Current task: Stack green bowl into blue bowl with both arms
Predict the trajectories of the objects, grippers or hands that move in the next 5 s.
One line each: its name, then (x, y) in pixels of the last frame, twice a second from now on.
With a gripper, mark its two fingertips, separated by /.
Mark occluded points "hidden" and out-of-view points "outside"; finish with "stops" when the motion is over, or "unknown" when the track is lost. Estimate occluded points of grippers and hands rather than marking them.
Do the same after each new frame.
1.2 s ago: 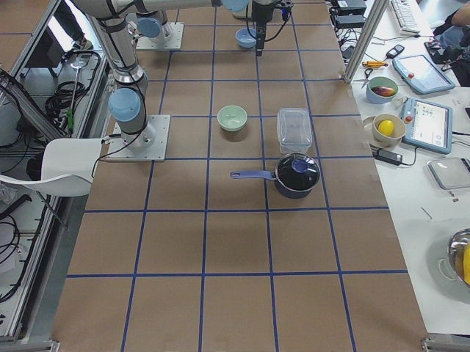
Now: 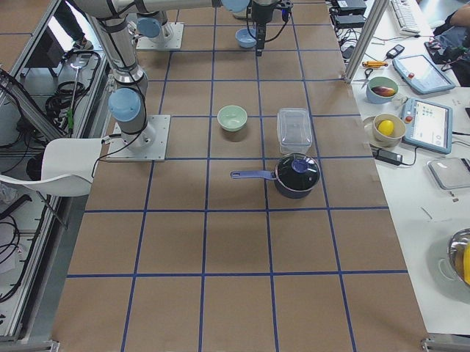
blue bowl: (246, 38) (246, 38) (246, 38) (245, 45) (244, 55) hidden hidden hidden hidden hidden hidden
green bowl: (232, 118) (232, 118) (232, 118) (232, 118) (232, 118) (232, 118) (232, 118) (232, 118) (233, 117) (241, 112) (248, 105)
left gripper: (249, 38)/(249, 34) (247, 42)/(247, 38) (245, 46)/(245, 43) (245, 54)/(245, 52) (246, 64)/(246, 62) (251, 60)/(251, 57) (258, 47)/(258, 44) (265, 35)/(265, 32) outside outside outside
right gripper: (259, 56)/(259, 53) (259, 57)/(259, 53) (259, 57)/(259, 53) (260, 58)/(260, 54) (260, 58)/(260, 55) (256, 75)/(256, 71) (249, 99)/(249, 95) (241, 123)/(243, 119) (236, 132)/(237, 127) (242, 126)/(243, 122) (247, 118)/(248, 115)

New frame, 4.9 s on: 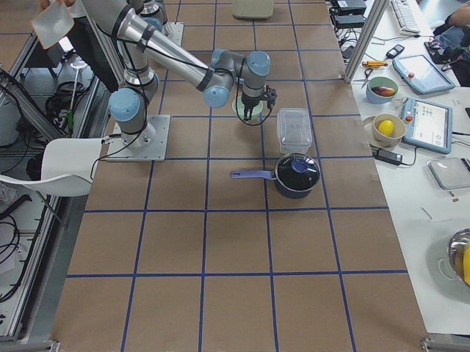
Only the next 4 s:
green bowl: (248, 108) (249, 91) (250, 75) (250, 66) (248, 68) (246, 71) stops
right gripper: (247, 120)/(248, 117) (247, 102)/(248, 99) (248, 84)/(249, 81) (248, 71)/(249, 68) (249, 66)/(249, 63) (249, 62)/(249, 58) (250, 58)/(250, 54) (253, 55)/(253, 51) (256, 53)/(256, 49)

